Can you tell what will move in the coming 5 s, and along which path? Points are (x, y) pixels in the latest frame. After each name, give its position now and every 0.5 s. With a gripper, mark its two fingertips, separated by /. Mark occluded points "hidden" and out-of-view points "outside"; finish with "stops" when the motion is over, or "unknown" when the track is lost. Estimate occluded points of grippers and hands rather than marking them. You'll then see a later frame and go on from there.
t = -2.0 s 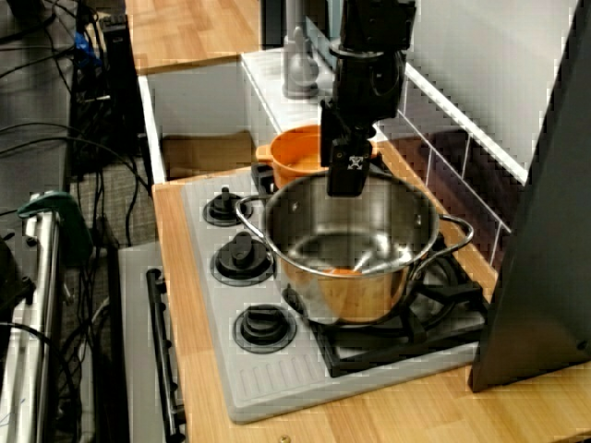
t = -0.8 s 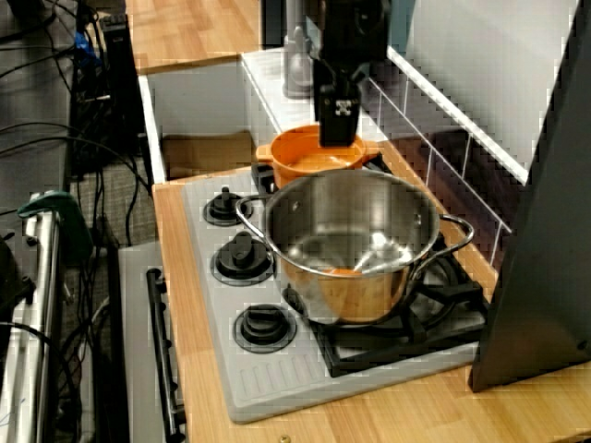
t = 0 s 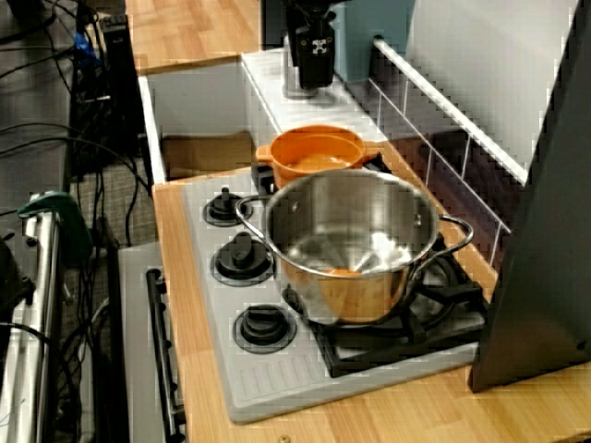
orange plastic pot: (318, 161) (318, 161) (318, 161) (318, 161) (318, 161) (318, 161) (318, 161) (318, 161) (315, 162) (311, 163) (306, 162)
black robot gripper: (316, 86)/(306, 66) (312, 86)/(302, 66) (307, 104)/(296, 84) (306, 118)/(296, 97) (299, 129)/(291, 107) (303, 136)/(294, 114) (306, 144)/(297, 121) (310, 151)/(300, 128) (306, 152)/(297, 134) (300, 152)/(294, 139) (292, 150)/(287, 142)

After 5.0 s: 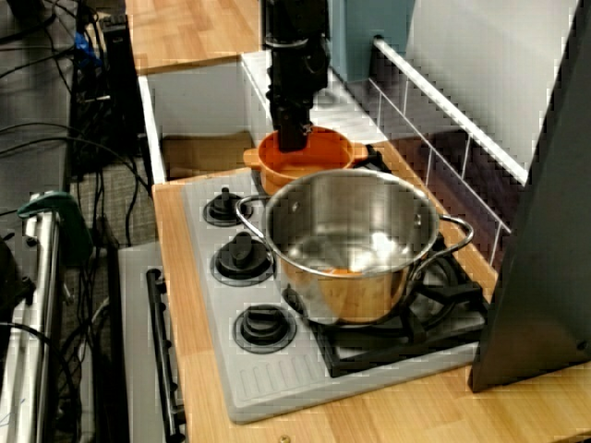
black robot gripper: (292, 150)/(287, 142) (283, 153)/(276, 145) (280, 156)/(271, 149) (285, 153)/(264, 144) (294, 145)/(266, 134) (296, 139)/(276, 127) (296, 145)/(286, 128) (295, 149)/(286, 134) (291, 148)/(284, 137) (287, 148)/(282, 140) (284, 143)/(277, 137)

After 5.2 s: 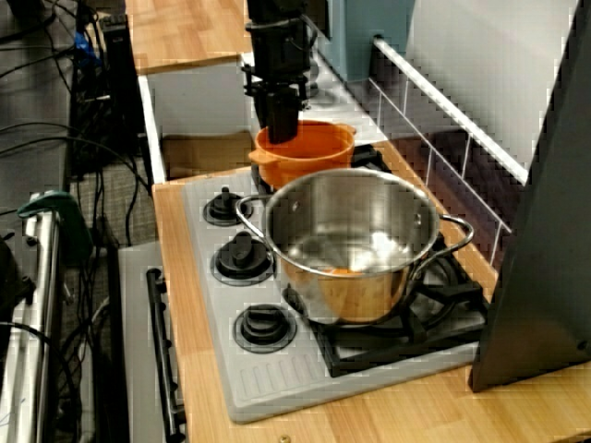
orange plastic pot: (305, 155) (306, 154) (308, 151) (317, 158) (322, 163) stops
black robot gripper: (283, 141)/(275, 135) (279, 143)/(271, 137) (281, 141)/(272, 137) (288, 144)/(277, 139) (293, 142)/(281, 139) (293, 136)/(282, 133) (300, 121)/(288, 119) (306, 107)/(299, 103) (306, 99)/(302, 94) (307, 100)/(304, 93) (310, 119)/(304, 105)

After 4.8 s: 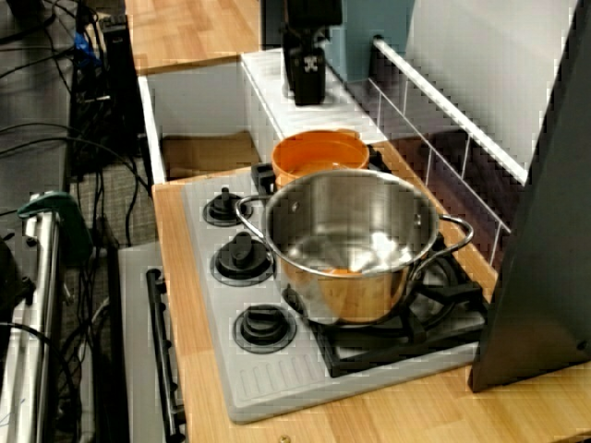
orange plastic pot: (320, 164) (320, 164) (320, 164) (316, 163) (307, 159) (318, 109) (333, 55) (353, 9) (355, 0) (355, 0) (350, 10)
black robot gripper: (309, 103)/(306, 94) (311, 138)/(302, 119) (307, 157)/(300, 135) (303, 159)/(299, 145) (300, 150)/(297, 142) (309, 102)/(307, 94) (315, 66)/(312, 59) outside outside outside outside

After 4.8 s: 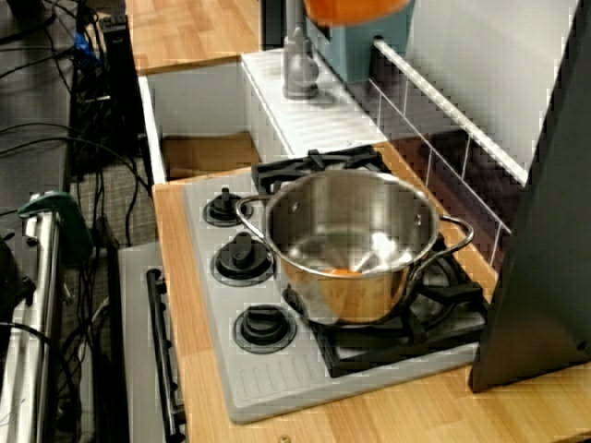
orange plastic pot: (356, 0) (341, 26) (328, 56) (329, 76) (325, 84) (320, 89) (315, 94) (315, 102) (319, 103) (319, 92) (321, 69)
black robot gripper: outside (337, 15)/(334, 8) (330, 46)/(328, 38) (332, 62)/(330, 55) (329, 67)/(327, 60) (324, 69)/(322, 62) (319, 71)/(318, 64) (319, 79)/(318, 71) (322, 80)/(320, 73) (322, 70)/(320, 63) (323, 49)/(321, 42)

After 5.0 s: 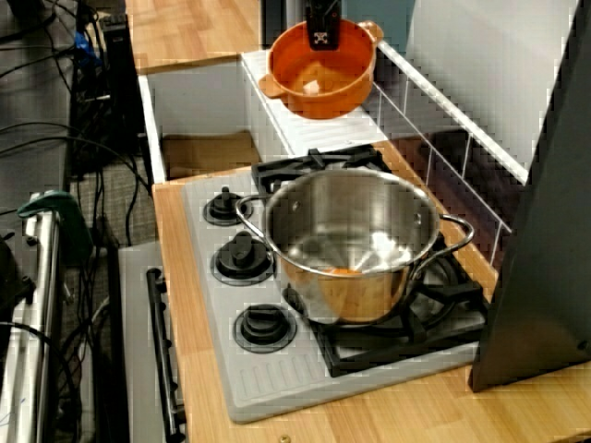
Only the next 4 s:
orange plastic pot: (321, 69) (324, 69) (319, 89) (311, 123) (305, 147) (306, 156) (307, 157) (307, 161) (307, 167)
black robot gripper: (323, 49)/(321, 42) (324, 55)/(323, 48) (319, 78)/(319, 70) (312, 111)/(311, 104) (307, 135)/(306, 127) (307, 144)/(306, 136) (307, 145)/(306, 136) (306, 145)/(302, 130) (307, 146)/(301, 125)

